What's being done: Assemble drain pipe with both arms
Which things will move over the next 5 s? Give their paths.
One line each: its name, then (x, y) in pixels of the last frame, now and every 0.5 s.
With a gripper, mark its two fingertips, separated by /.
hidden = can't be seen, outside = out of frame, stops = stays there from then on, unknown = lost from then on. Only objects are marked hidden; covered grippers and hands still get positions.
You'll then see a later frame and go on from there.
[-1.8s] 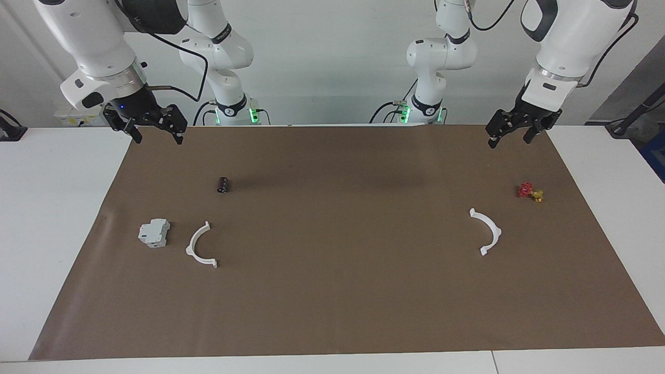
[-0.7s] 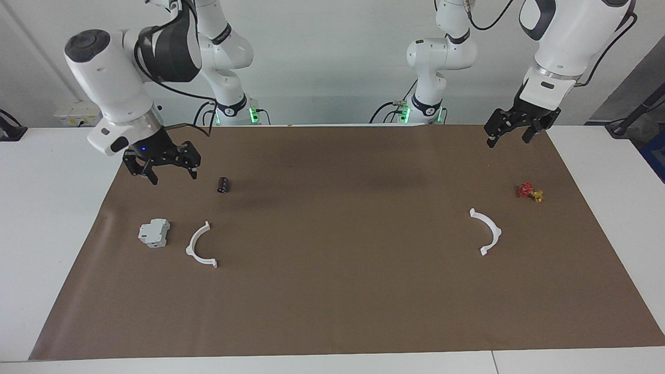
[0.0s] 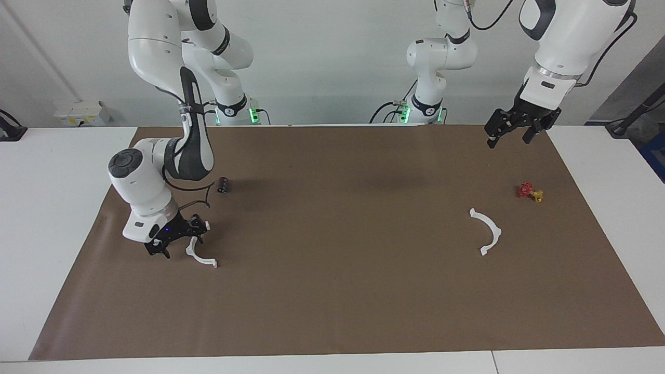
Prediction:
white half-ring pipe clamp: (201, 245) (201, 245) (205, 244) (242, 238) (293, 227) (322, 222) (331, 222) stops
robot's left gripper: (493, 145)/(526, 140) (493, 145)/(526, 140) (493, 145)/(526, 141) (493, 146)/(526, 141) (493, 146)/(526, 141) (493, 146)/(525, 141) (491, 146)/(523, 142) (490, 147)/(523, 142) (489, 149)/(521, 145) (488, 159)/(519, 154) (494, 184)/(522, 178)
robot's right gripper: (169, 256)/(199, 242) (175, 255)/(202, 243) (188, 253)/(195, 250) (223, 243)/(230, 242) (286, 225)/(293, 225) (310, 223)/(316, 223) (320, 222)/(326, 222) (318, 223)/(324, 223) (315, 225)/(329, 224) (292, 213)/(322, 215) (205, 190)/(239, 195)

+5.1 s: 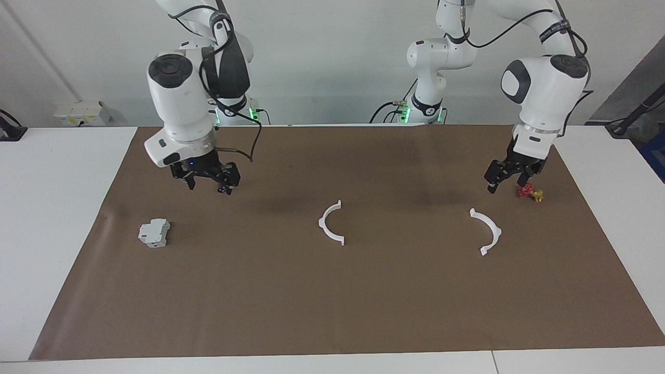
white half-ring pipe clamp: (486, 231) (486, 231) (486, 231) (486, 231) (486, 231) (477, 233) (442, 233) (395, 230) (361, 229) stops
robot's left gripper: (493, 191)/(521, 185) (496, 213)/(521, 205) (485, 230)/(506, 220) (484, 230)/(505, 219) (484, 229)/(496, 223) (488, 228)/(489, 227) (444, 227)/(445, 226) (389, 215)/(391, 214) (363, 221)/(364, 220) stops
robot's right gripper: (192, 187)/(226, 191) (147, 164)/(183, 169) (133, 137)/(169, 141) stops

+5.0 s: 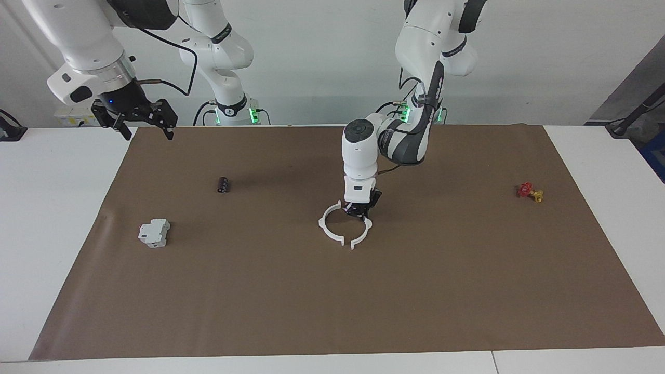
robot's left gripper: (361, 219)/(363, 218) (358, 217)/(360, 216) (356, 215)/(358, 214) (356, 215)/(357, 214) (355, 215)/(357, 214) (350, 218)/(362, 211) (350, 220)/(373, 207) (421, 204)/(449, 191) (493, 198)/(523, 189) (511, 191)/(541, 183) (492, 184)/(524, 178)

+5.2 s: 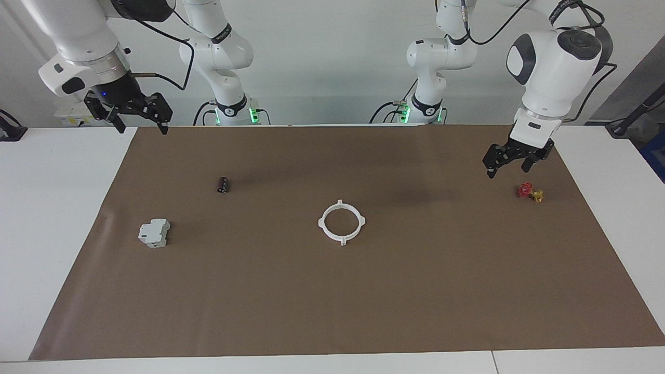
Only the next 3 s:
robot's left gripper: (493, 175)/(525, 170) (487, 156)/(517, 150) (495, 157)/(526, 153) (500, 137)/(532, 133) (501, 126)/(535, 123) stops

